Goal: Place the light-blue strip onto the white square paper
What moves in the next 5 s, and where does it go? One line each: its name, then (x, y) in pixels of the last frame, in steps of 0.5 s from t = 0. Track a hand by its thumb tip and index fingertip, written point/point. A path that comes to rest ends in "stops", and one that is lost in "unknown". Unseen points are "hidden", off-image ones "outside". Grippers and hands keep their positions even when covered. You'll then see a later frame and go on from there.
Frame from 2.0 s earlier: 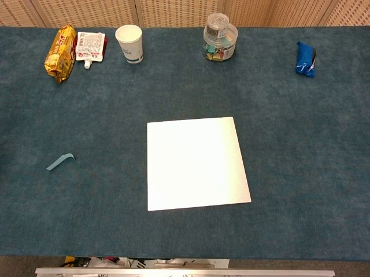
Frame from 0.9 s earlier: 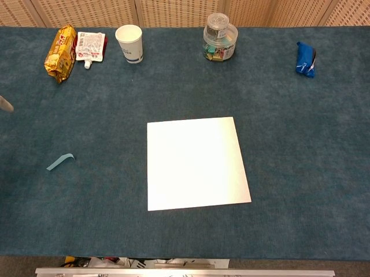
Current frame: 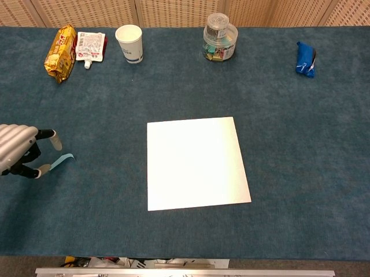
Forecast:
light-blue strip: (61, 160) (61, 160) (61, 160) (61, 160) (61, 160) (61, 160) (60, 162) (60, 164) (70, 152) (102, 142) (138, 142)
left robot hand: (50, 166)/(60, 149) (57, 165)/(59, 151) (60, 167)/(58, 155) (57, 170)/(56, 158) (57, 170)/(56, 160) (59, 169)/(57, 160) (59, 166)/(58, 160) (58, 164)/(58, 160) (67, 151)/(67, 148) (98, 140)/(100, 138) (134, 139)/(137, 136)

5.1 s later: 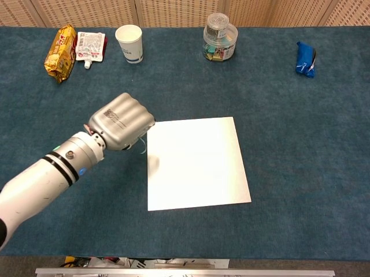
light-blue strip: (142, 143) (163, 145) hidden hidden hidden hidden (167, 143) stops
left robot hand: (138, 139)/(142, 136) (160, 142)/(163, 139) (165, 145)/(169, 143) (170, 150)/(174, 147) (164, 151)/(167, 148) (161, 154)/(166, 149) (157, 155)/(167, 146) (150, 149)/(166, 137) (127, 133)/(144, 120) (97, 122)/(112, 102) (67, 113)/(83, 84)

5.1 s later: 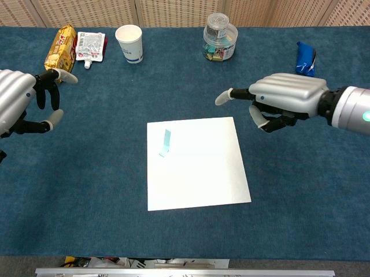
left robot hand: (61, 111)/(77, 81) (58, 113)/(73, 81) (58, 115)/(72, 82) (58, 116)/(73, 83) (57, 116)/(72, 83) (55, 115)/(69, 83) (53, 115)/(67, 83) (54, 115)/(68, 83) (54, 115)/(68, 82) (53, 115)/(68, 82) (50, 115)/(65, 83)
right robot hand: (251, 107)/(217, 103) (217, 123)/(183, 117) (205, 136)/(175, 129) (200, 149)/(172, 144) (195, 153)/(170, 149) (188, 156)/(163, 152) (186, 157)/(162, 153) (189, 154)/(165, 151) (190, 155)/(166, 151) (189, 157)/(165, 153) (183, 159)/(160, 154)

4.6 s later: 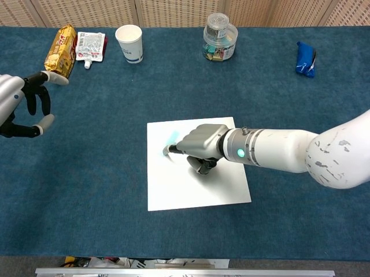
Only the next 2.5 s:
left robot hand: (53, 115)/(68, 83) (50, 115)/(65, 83) (52, 116)/(66, 84) (48, 114)/(62, 80) (27, 99)/(37, 62) outside
right robot hand: (188, 158)/(164, 154) (182, 159)/(158, 154) (187, 161)/(162, 156) (191, 142)/(165, 135) (279, 107)/(258, 60) outside

